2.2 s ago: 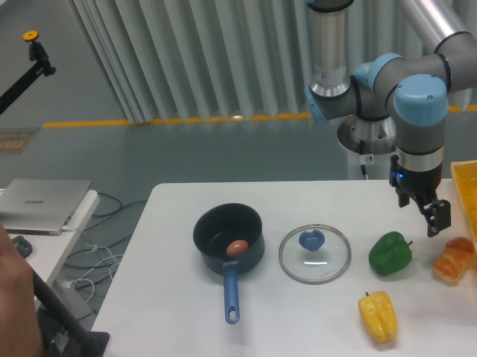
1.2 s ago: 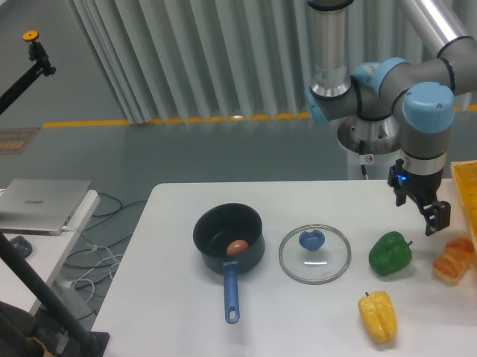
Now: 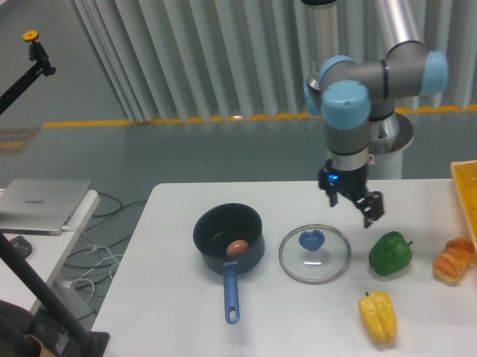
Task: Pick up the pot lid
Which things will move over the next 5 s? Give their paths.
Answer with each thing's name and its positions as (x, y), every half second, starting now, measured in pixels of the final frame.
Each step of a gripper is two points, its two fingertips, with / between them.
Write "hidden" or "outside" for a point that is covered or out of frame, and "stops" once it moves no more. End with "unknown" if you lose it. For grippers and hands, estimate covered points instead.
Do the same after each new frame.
black two-finger robot gripper: (333, 205)/(367, 226) (306, 214)/(336, 234) (300, 219)/(328, 239) (295, 224)/(320, 245) (293, 225)/(317, 248) (295, 225)/(318, 248) (297, 225)/(321, 247) (300, 225)/(324, 247) (304, 227)/(329, 250) (306, 231)/(330, 254) (306, 234)/(330, 257)

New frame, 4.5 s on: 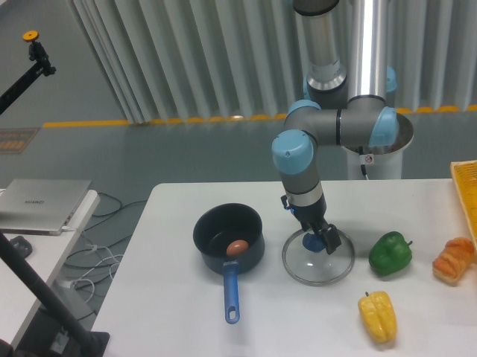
glass pot lid with blue knob: (318, 256) (318, 256) (318, 256) (318, 256) (318, 256) (318, 256) (317, 254) (318, 252) (318, 251) (318, 249) (324, 241)
black two-finger robot gripper: (306, 231)/(330, 254) (306, 234)/(330, 257) (303, 236)/(326, 259) (300, 237)/(324, 260) (301, 237)/(324, 260) (302, 238)/(324, 259) (305, 241)/(323, 257) (307, 240)/(327, 257) (307, 240)/(327, 256) (307, 238)/(329, 255) (314, 230)/(337, 244)

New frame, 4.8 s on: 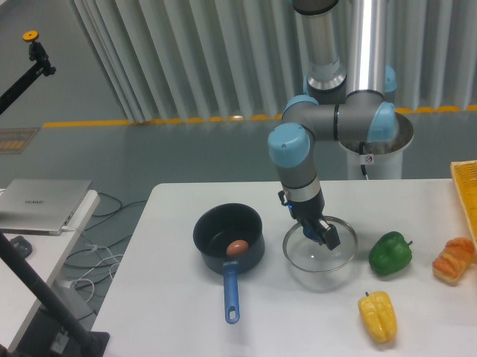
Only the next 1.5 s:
glass pot lid with blue knob: (320, 245) (334, 233) (359, 211) (390, 203)
black two-finger robot gripper: (309, 234)/(331, 249) (323, 222)/(348, 234) (348, 201)/(374, 213) (381, 191)/(405, 207)

